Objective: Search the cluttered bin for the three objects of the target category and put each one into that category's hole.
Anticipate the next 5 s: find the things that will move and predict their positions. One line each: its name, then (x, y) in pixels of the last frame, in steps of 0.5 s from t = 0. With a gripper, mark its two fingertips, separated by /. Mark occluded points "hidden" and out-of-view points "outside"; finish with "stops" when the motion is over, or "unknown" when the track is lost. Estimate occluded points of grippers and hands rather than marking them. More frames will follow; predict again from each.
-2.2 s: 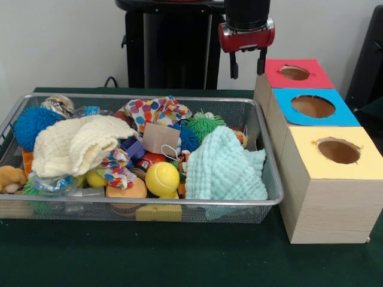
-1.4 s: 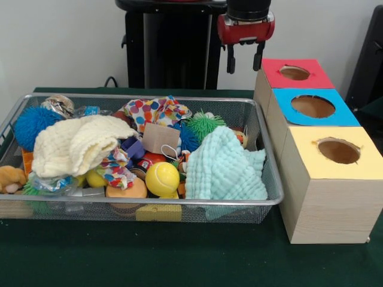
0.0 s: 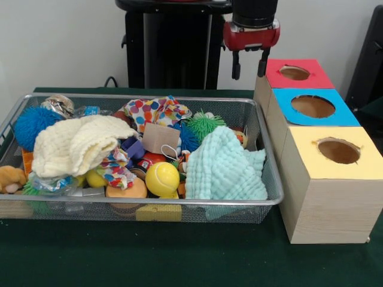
gripper: (256, 77)/(238, 79) (250, 82)/(232, 84) (250, 85)/(233, 88) (252, 97)/(234, 100) (253, 111)/(235, 114) (253, 112)/(234, 115) (252, 118)/(233, 121) (253, 123)/(234, 126) (254, 124)/(235, 127) (255, 124)/(236, 128) (253, 111)/(234, 115)

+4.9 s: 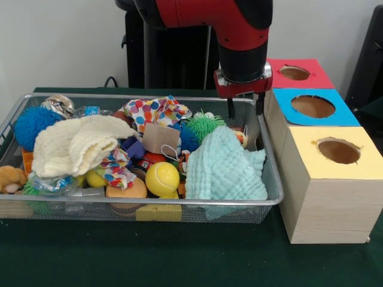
gripper: (254, 115)/(235, 119) (252, 103)/(232, 107) (247, 111)/(226, 115) (241, 131)/(218, 135) (240, 153)/(217, 157) (238, 162)/(217, 166) (246, 169)/(226, 173) (252, 172)/(233, 177) (247, 177)/(227, 182) (248, 182)/(229, 187) (240, 185)/(240, 185)

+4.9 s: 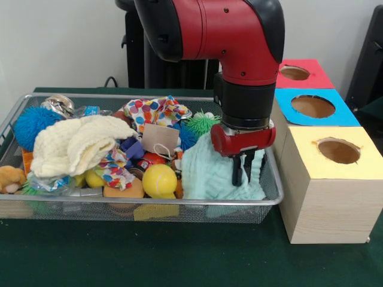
mint green cloth: (221, 173) (217, 173) (217, 171) (215, 167) (218, 161) (223, 152) (224, 143) (213, 131) (186, 121) (160, 125) (148, 128)
gripper: (240, 185)/(240, 185) (240, 185)/(240, 185) (235, 175)/(235, 175) (230, 158)/(230, 158) (228, 136)/(228, 136) (239, 125)/(239, 125) (239, 115)/(239, 115) (218, 98)/(218, 98) (186, 93)/(186, 93) (162, 97)/(162, 97) (151, 98)/(151, 98)

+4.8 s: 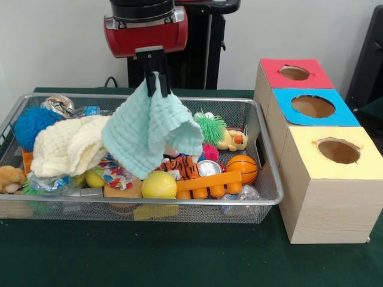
mint green cloth: (150, 127) (144, 131) (140, 145) (145, 167) (155, 185) stops
gripper: (155, 97)/(155, 97) (146, 101)/(146, 101) (138, 113)/(138, 113) (164, 111)/(135, 119) (167, 111)/(138, 119) (170, 112)/(142, 119) (170, 113)/(142, 121) (194, 113)/(167, 120) (213, 116)/(187, 123) (210, 122)/(183, 129) (197, 126)/(171, 132)

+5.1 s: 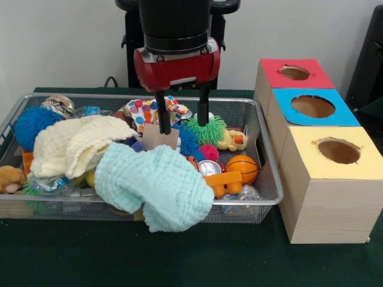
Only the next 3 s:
gripper: (196, 126)/(170, 133) (197, 132)/(171, 139) (198, 137)/(173, 144) (201, 140)/(176, 148) (196, 146)/(172, 154) (196, 158)/(172, 166) (193, 174)/(168, 182)

